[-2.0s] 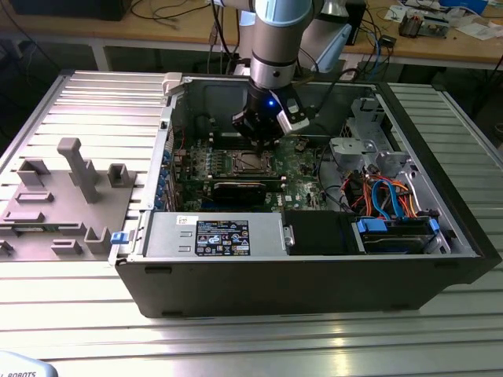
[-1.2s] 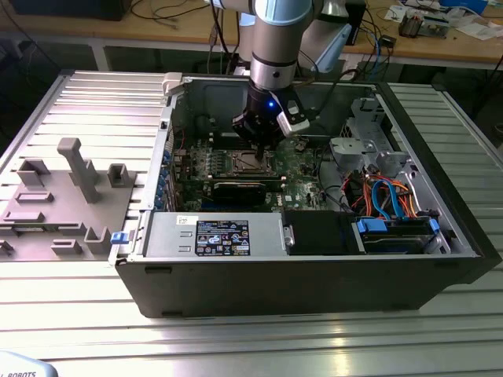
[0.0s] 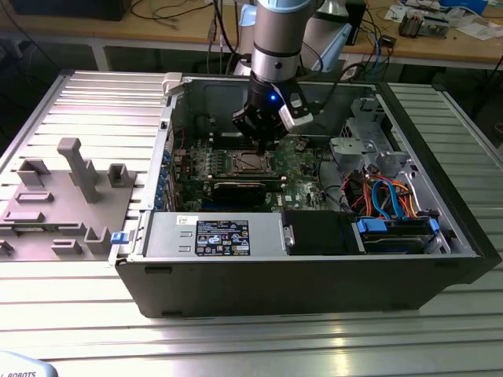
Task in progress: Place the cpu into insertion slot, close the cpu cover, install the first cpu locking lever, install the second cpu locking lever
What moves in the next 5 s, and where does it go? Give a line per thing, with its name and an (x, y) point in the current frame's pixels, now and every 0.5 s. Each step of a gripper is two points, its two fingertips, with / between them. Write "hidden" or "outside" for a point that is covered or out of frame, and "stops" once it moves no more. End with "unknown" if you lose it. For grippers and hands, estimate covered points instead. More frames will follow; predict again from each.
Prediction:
gripper: (261, 153)/(260, 153) (261, 149)/(261, 149) (261, 149)/(261, 149) (261, 149)/(261, 149) (261, 149)/(261, 149) (262, 153)/(262, 153) (263, 159)/(262, 159) (262, 163)/(262, 163) (258, 163)/(257, 163) (250, 163)/(249, 163) (240, 167)/(240, 167)

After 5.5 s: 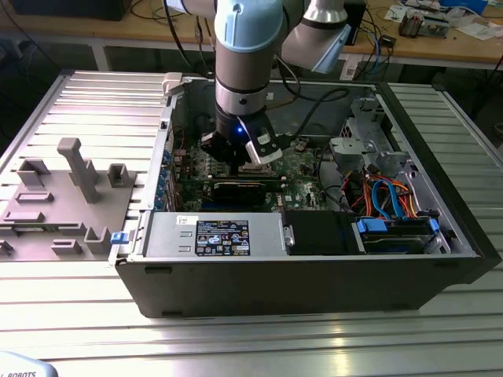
gripper: (235, 171)/(235, 171) (235, 173)/(234, 173) (233, 173)/(233, 173) (232, 173)/(232, 173) (231, 173)/(231, 173) (231, 172)/(230, 172) (229, 172)/(229, 172) (233, 172)/(233, 172) (239, 172)/(238, 172) (245, 172)/(245, 172) (249, 169)/(249, 169)

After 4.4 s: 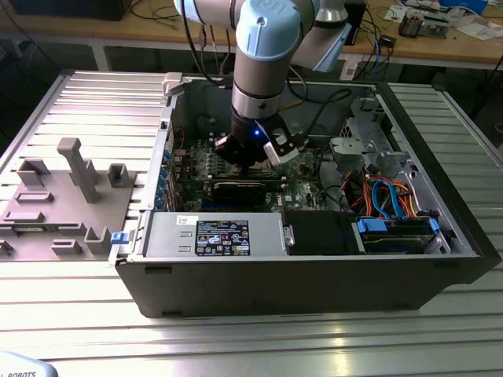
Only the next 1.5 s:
gripper: (244, 172)/(244, 172) (249, 170)/(249, 170) (250, 166)/(250, 166) (251, 160)/(251, 160)

